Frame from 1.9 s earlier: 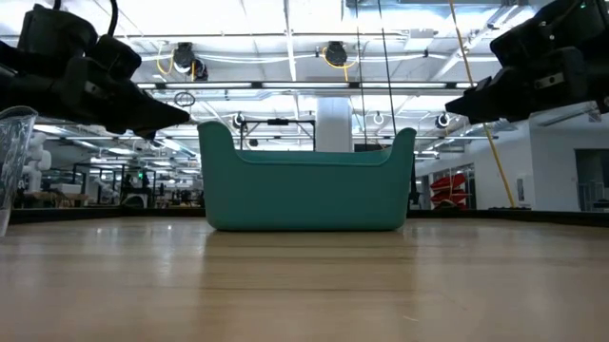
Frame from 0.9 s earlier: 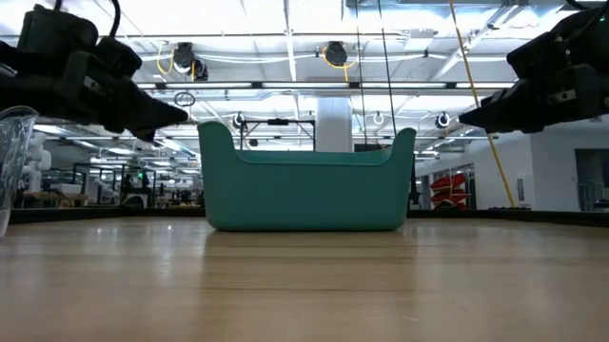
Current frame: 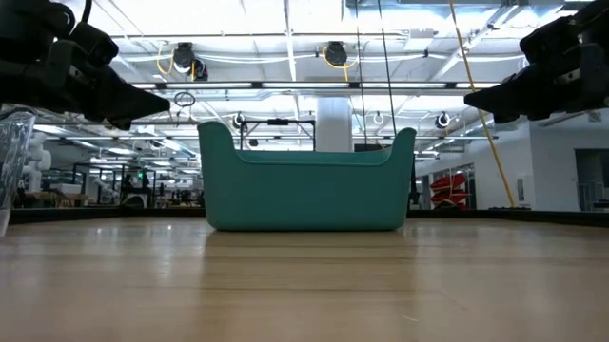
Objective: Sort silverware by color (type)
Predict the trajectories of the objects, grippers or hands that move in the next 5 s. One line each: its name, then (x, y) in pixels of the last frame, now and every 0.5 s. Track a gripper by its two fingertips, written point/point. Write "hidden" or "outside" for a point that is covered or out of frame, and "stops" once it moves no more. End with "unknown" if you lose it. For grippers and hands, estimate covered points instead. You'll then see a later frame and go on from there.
robot's left gripper: (169, 104)/(168, 103) (165, 114)/(164, 113) (152, 110)/(151, 109) (142, 80)/(140, 79) (144, 82)/(142, 81) stops
robot's right gripper: (468, 113)/(468, 113) (475, 108)/(475, 108) (475, 108)/(475, 108) (475, 109)/(475, 109) (475, 109)/(475, 109) (475, 102)/(475, 102) (478, 102)/(478, 102) (483, 99)/(483, 99) (482, 86)/(482, 86) stops

